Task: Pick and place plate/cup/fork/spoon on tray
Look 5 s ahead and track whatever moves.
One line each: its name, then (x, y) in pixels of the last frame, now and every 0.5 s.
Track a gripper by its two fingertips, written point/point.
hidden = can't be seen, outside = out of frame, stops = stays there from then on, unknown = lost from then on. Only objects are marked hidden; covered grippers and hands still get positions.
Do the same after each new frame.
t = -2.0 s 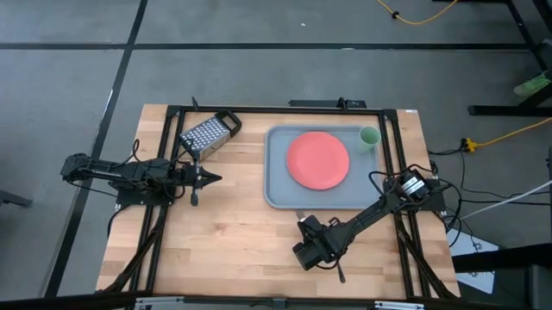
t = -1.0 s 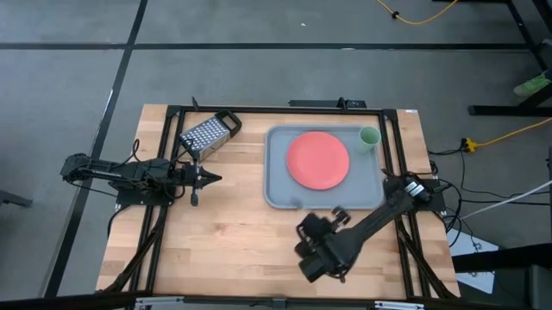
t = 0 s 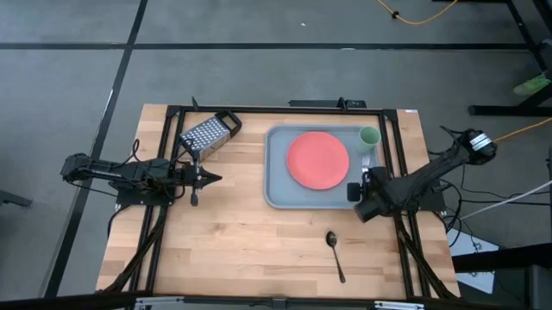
fork with orange handle: (367, 183) (367, 180) (361, 176) (358, 175) stops
robot's right gripper: (365, 187)/(368, 187) (366, 183)/(368, 183) (359, 178)/(362, 178) (355, 177)/(358, 177) (354, 177)/(358, 177) (355, 175)/(358, 175) (354, 175)/(358, 175) (353, 177)/(357, 177) stops

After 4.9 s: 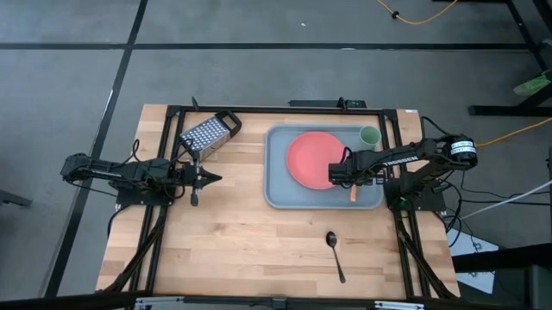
robot's right gripper: (352, 179)/(360, 180) (351, 185)/(359, 184) (353, 186)/(361, 186) (352, 185)/(360, 185) (331, 193)/(339, 190) (325, 227)/(334, 224) (329, 268)/(338, 267) (331, 267)/(340, 267) (334, 262)/(343, 262) (340, 259)/(349, 258) (335, 258)/(344, 257)

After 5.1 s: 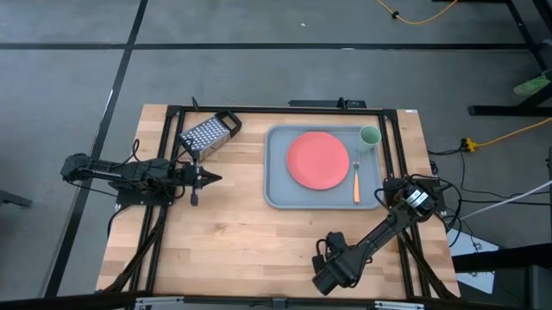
dark metal spoon: (336, 256) (336, 256) (335, 251) (337, 238) (346, 216) (365, 197) (366, 179) (365, 176) stops
robot's right gripper: (337, 260)/(345, 258) (336, 260)/(342, 258) (335, 258)/(335, 258) (338, 247)/(338, 247) (353, 208)/(353, 208) (361, 199)/(361, 199) (367, 181)/(367, 181) (365, 181)/(365, 181) stops

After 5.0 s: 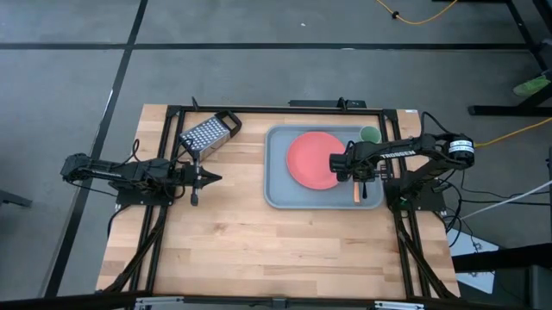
robot's right gripper: (363, 179)/(365, 179) (363, 179)/(365, 179) (363, 179)/(365, 179) (363, 178)/(365, 178) (363, 179)/(365, 179) (363, 179)/(365, 179) (362, 179)/(367, 179) (357, 174)/(362, 174) (318, 208)/(321, 206) (317, 219)/(316, 215) (335, 223)/(333, 219)

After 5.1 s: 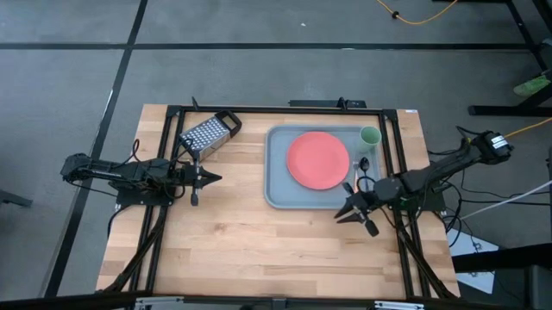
robot's right gripper: (336, 223)/(334, 218) (340, 219)/(337, 214) (346, 208)/(344, 203) (352, 198)/(350, 193) stops

